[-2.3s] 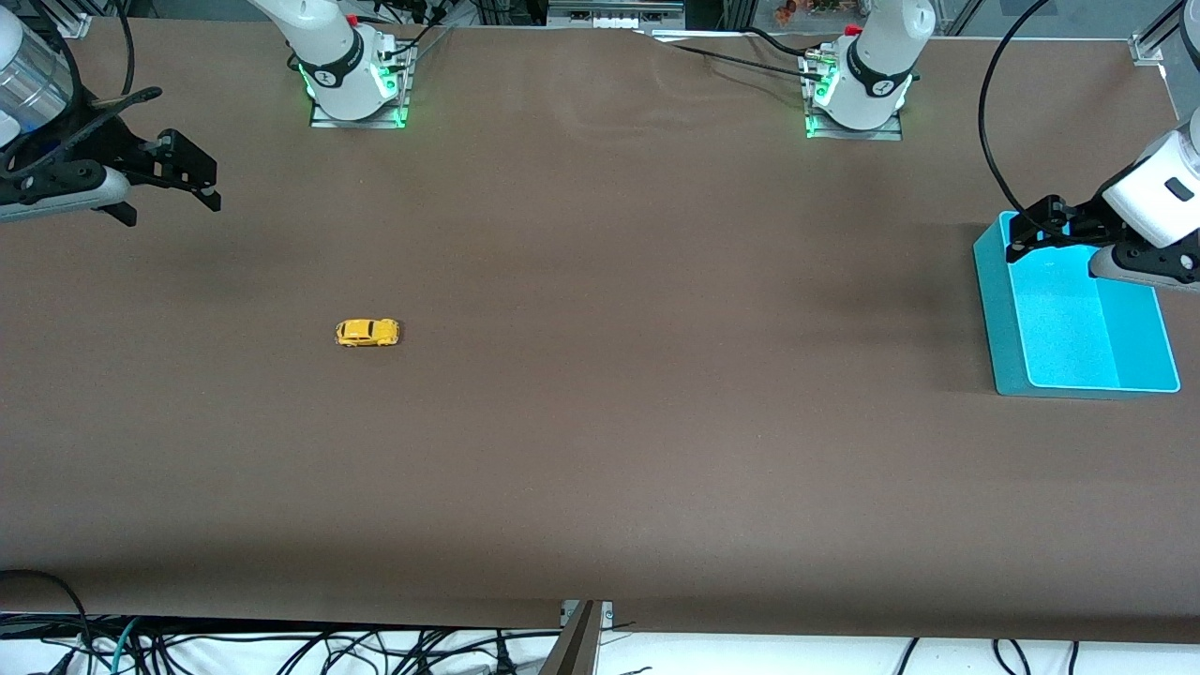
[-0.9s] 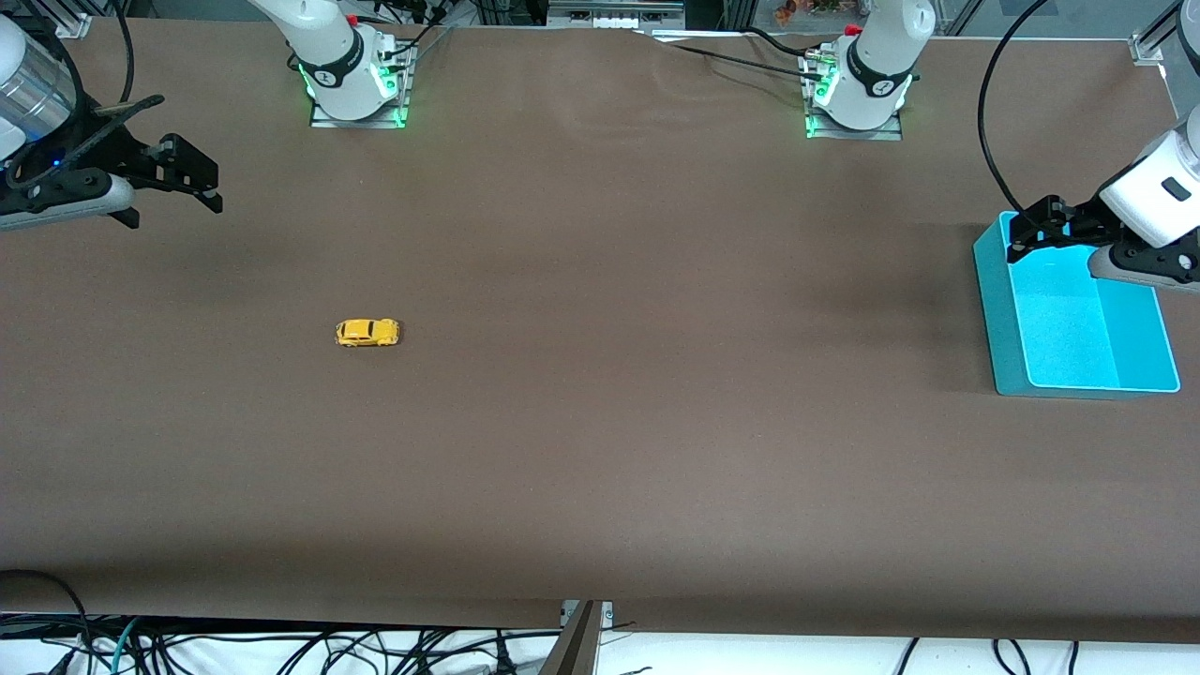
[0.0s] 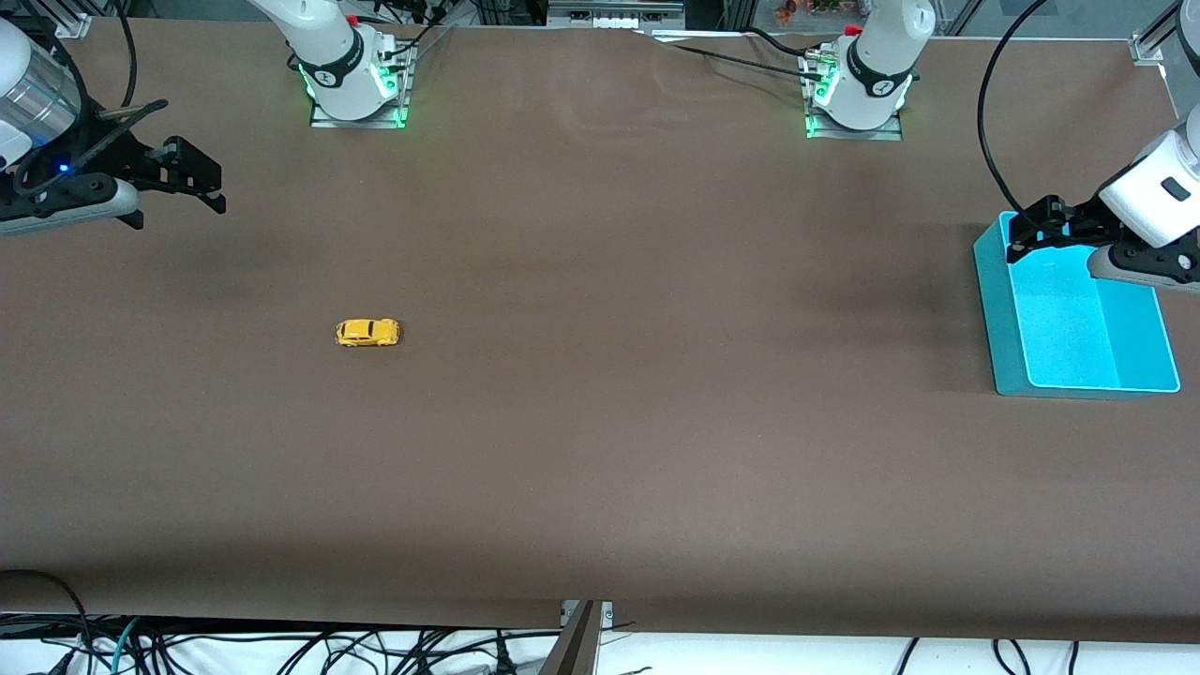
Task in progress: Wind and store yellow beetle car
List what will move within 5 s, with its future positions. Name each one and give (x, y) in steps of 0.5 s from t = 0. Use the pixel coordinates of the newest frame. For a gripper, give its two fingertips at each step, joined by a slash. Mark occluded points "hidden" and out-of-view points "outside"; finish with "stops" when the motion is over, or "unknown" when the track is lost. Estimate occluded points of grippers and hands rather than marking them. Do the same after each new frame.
robot's right gripper: (144, 222)/(219, 207) (146, 219)/(221, 205) (147, 219)/(221, 205) (162, 229)/(234, 214) (233, 266)/(293, 238) (308, 328)/(347, 284) (343, 348)/(359, 299) (353, 359)/(358, 313) (360, 355)/(363, 312) (364, 346)/(364, 325) (354, 347)/(354, 326)

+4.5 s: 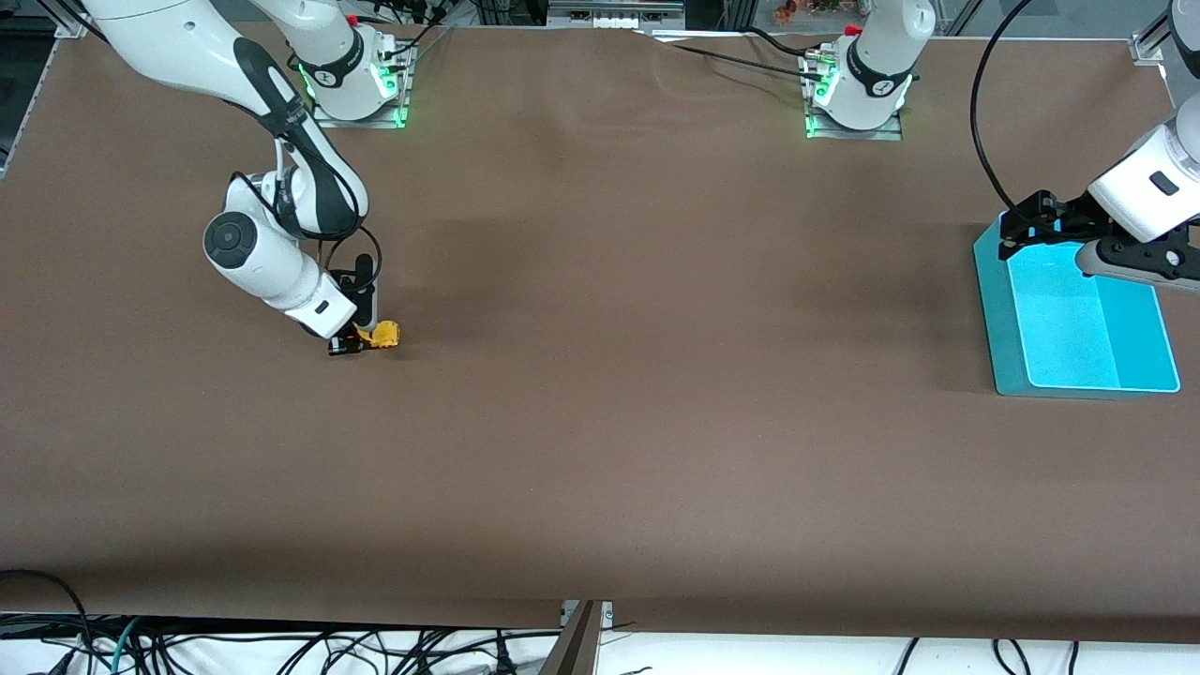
yellow beetle toy car: (369, 334) (359, 335) (329, 337) (287, 339) (292, 338) (297, 336) (402, 337) (674, 344) (889, 347) (952, 347) (952, 347)
robot's left gripper: (1004, 253)/(1080, 268) (1004, 253)/(1080, 268) (1004, 253)/(1081, 268) (1004, 253)/(1081, 268) (1004, 253)/(1081, 268) (1004, 253)/(1081, 268) (1004, 253)/(1080, 268) (1004, 252)/(1080, 267) (1003, 252)/(1078, 267) (1002, 253)/(1078, 268) (971, 253)/(1041, 275)
robot's right gripper: (364, 346)/(364, 325) (354, 347)/(354, 326) (321, 350)/(322, 329) (277, 351)/(278, 330) (262, 351)/(264, 330) (276, 352)/(277, 324) (281, 362)/(281, 331) (276, 374)/(277, 331) (225, 366)/(233, 310) (180, 336)/(206, 277) (147, 308)/(205, 259)

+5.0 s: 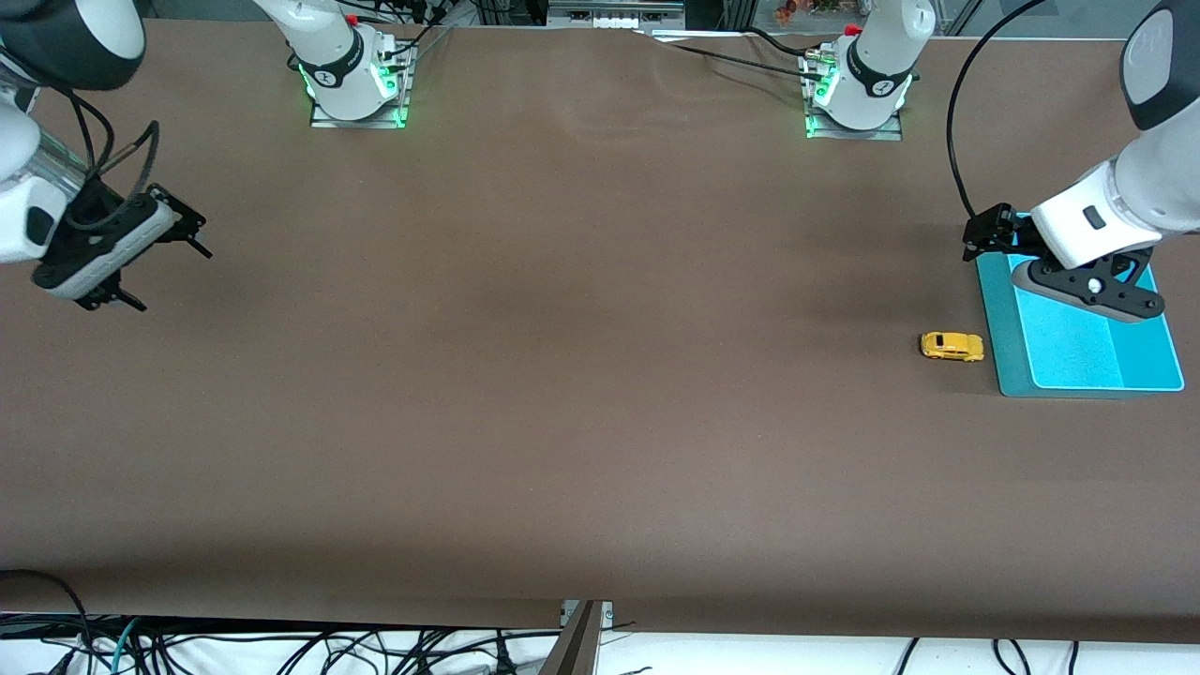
yellow beetle toy car: (952, 347) (952, 347) (952, 347) (952, 347) (952, 347) (952, 347) (949, 347) (953, 346) (999, 324) (1076, 316) (1082, 317)
robot's left gripper: (970, 254)/(1039, 277) (948, 280)/(1005, 310) (953, 304)/(993, 348) (957, 318)/(979, 365) (948, 324)/(964, 371) (949, 322)/(963, 368) (949, 332)/(955, 356) (948, 334)/(951, 359) (999, 310)/(1001, 337) (1087, 301)/(1087, 329) (1090, 305)/(1091, 330)
robot's right gripper: (143, 304)/(203, 256) (98, 251)/(175, 226) (92, 236)/(170, 219) (90, 231)/(167, 218) (68, 220)/(150, 208) (92, 238)/(170, 226) (80, 239)/(160, 226) stops

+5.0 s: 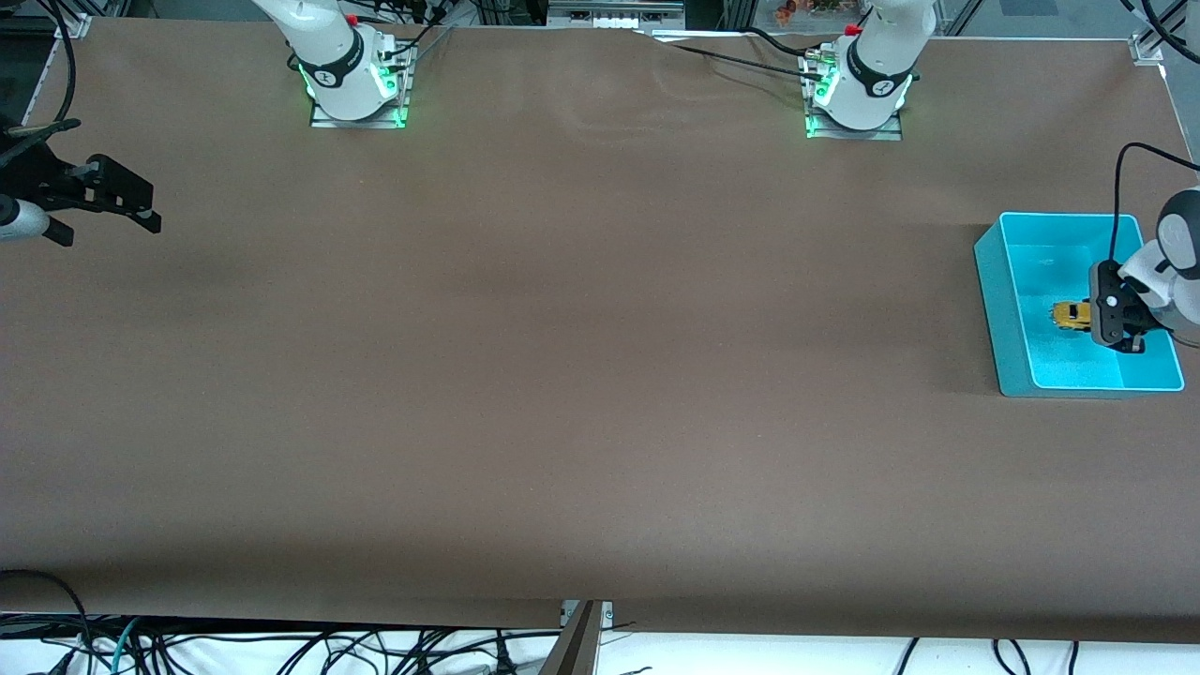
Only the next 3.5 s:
yellow beetle toy car: (1082, 317) (1064, 313) (1054, 311) (1054, 311) (1054, 311) hidden hidden (1054, 311)
robot's left gripper: (1088, 305)/(1089, 330) (1071, 297)/(1072, 323) (1094, 293)/(1098, 343) (1124, 304)/(1135, 360) (1061, 293)/(1080, 353) (965, 298)/(1005, 349) (930, 280)/(992, 318) (945, 267)/(1019, 282)

